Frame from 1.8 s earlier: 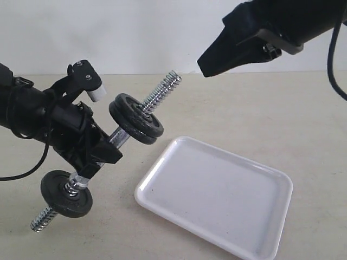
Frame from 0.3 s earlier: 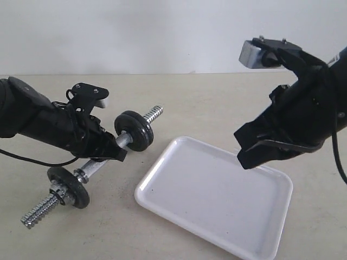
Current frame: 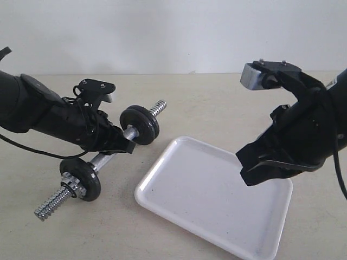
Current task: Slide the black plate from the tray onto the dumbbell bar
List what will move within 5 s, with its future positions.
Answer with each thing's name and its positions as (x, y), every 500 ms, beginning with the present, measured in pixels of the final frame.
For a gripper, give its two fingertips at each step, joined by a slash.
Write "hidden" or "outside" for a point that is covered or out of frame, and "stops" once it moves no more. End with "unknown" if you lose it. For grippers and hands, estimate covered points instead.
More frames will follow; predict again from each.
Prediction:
robot's left gripper: (120, 142)/(129, 146) (122, 142)/(131, 145) (118, 127)/(138, 131) (116, 78)/(138, 82) outside outside outside outside outside outside outside
robot's right gripper: (243, 178)/(243, 178) (241, 175)/(241, 175) (241, 175)/(241, 175) (241, 174)/(241, 174) (243, 117)/(243, 117) outside outside outside outside outside (335, 177)/(335, 177)

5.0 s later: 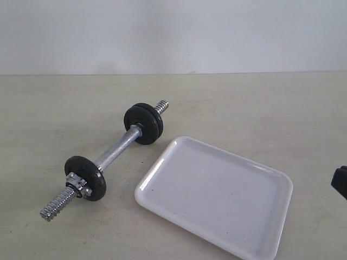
robot's right gripper: (335, 177)/(335, 177) (338, 174)/(338, 174) (341, 172)/(341, 172) outside outside outside outside outside stops

